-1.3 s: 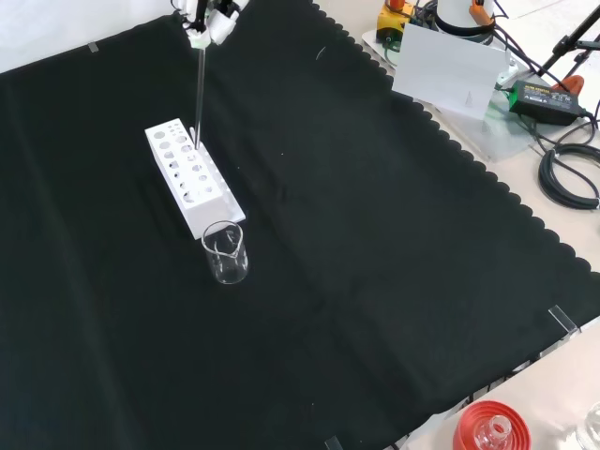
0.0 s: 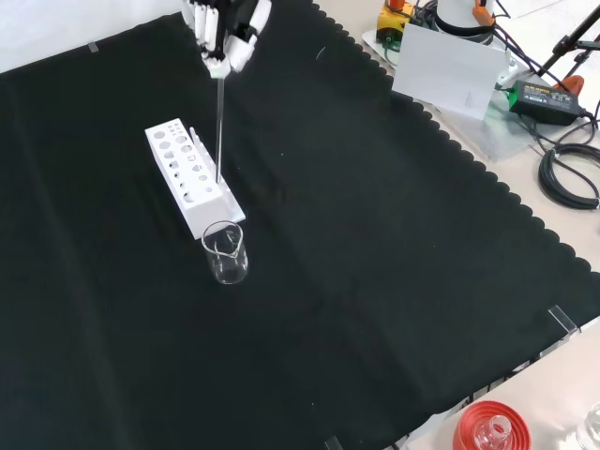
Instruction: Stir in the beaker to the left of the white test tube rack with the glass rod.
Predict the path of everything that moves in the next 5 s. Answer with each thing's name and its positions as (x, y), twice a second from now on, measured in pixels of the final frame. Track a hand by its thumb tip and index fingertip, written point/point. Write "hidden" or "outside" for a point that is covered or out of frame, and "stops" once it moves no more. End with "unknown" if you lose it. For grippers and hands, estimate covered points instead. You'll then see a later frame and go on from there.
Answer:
glass stirring rod: (219, 126) (221, 156) (222, 183) (217, 198) (211, 210) (210, 218) (220, 226) (217, 232) (209, 229) (222, 221) (233, 222)
white five-fingered robot hand: (228, 64)/(218, 72) (228, 96)/(219, 106) (226, 125)/(219, 136) (219, 143)/(211, 154) (209, 158)/(201, 170) (206, 167)/(198, 179) (217, 177)/(209, 189) (213, 184)/(204, 196) (204, 181)/(195, 194) (223, 172)/(215, 185) (238, 173)/(230, 185)

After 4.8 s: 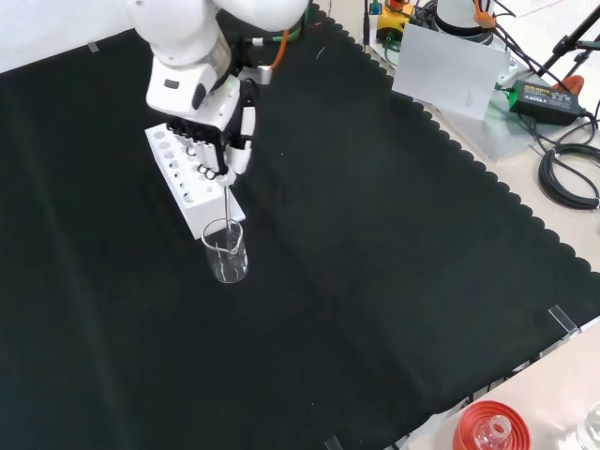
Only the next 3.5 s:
glass stirring rod: (228, 217) (236, 226) (226, 235) (218, 232) (229, 223) (222, 227) (215, 222) (212, 212)
white five-fingered robot hand: (232, 168)/(225, 180) (240, 177)/(233, 190) (224, 185)/(216, 197) (214, 184)/(206, 196) (226, 174)/(218, 186) (219, 177)/(211, 189) (210, 172)/(202, 184) (204, 162)/(196, 173)

